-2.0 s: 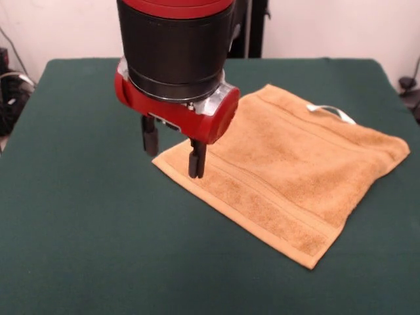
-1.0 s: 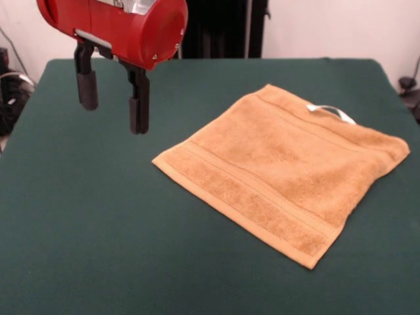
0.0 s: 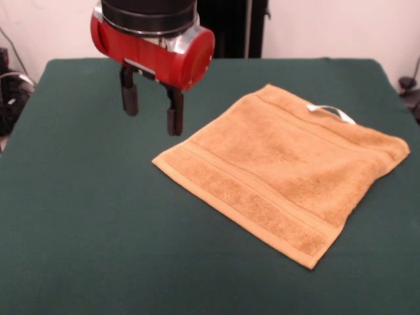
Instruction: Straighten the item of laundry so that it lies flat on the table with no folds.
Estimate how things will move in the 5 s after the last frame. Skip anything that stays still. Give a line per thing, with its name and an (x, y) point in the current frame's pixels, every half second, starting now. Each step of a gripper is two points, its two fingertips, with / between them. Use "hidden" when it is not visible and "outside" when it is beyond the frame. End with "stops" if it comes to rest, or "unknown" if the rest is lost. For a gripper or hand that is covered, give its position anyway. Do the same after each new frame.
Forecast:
gripper: (166, 135)/(136, 119) (169, 150)/(140, 135) (189, 154)/(159, 139) (230, 157)/(199, 143) (227, 151)/(196, 137) (187, 143)/(158, 128) (167, 140)/(140, 124) (182, 135)/(157, 119) (187, 149)/(163, 134) (188, 164)/(165, 149) (189, 156)/(167, 141)

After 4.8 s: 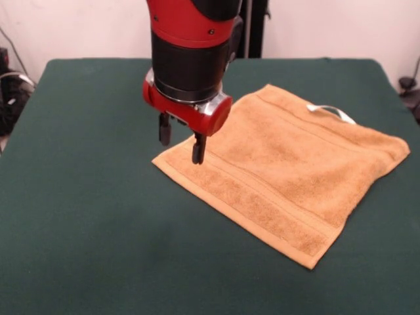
gripper: (190, 159)/(167, 144) (188, 156)/(167, 141) (187, 185)/(167, 171) (185, 205)/(169, 190) (184, 195)/(168, 179) (166, 143)/(149, 127) (133, 144)/(116, 128) (129, 149)/(111, 135) (150, 149)/(130, 139) (175, 151)/(153, 143) (191, 157)/(169, 150)

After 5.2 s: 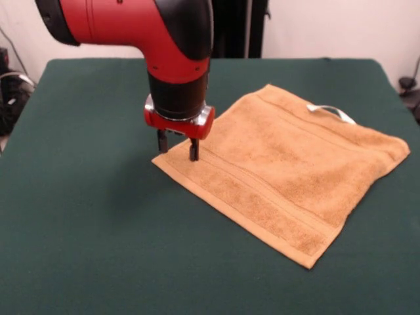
orange towel: (283, 170) (283, 170) (282, 170) (279, 171) (279, 171) (278, 171) (278, 171) (278, 171) (276, 171) (265, 170) (222, 168)
gripper: (191, 159)/(169, 152) (190, 160)/(169, 153) (190, 160)/(169, 155) (181, 159)/(181, 159) (181, 159)/(181, 159) (180, 159)/(180, 159) (180, 160)/(180, 159) (180, 159)/(180, 159) (178, 159)/(178, 159) (172, 158)/(172, 158) (125, 154)/(125, 154)

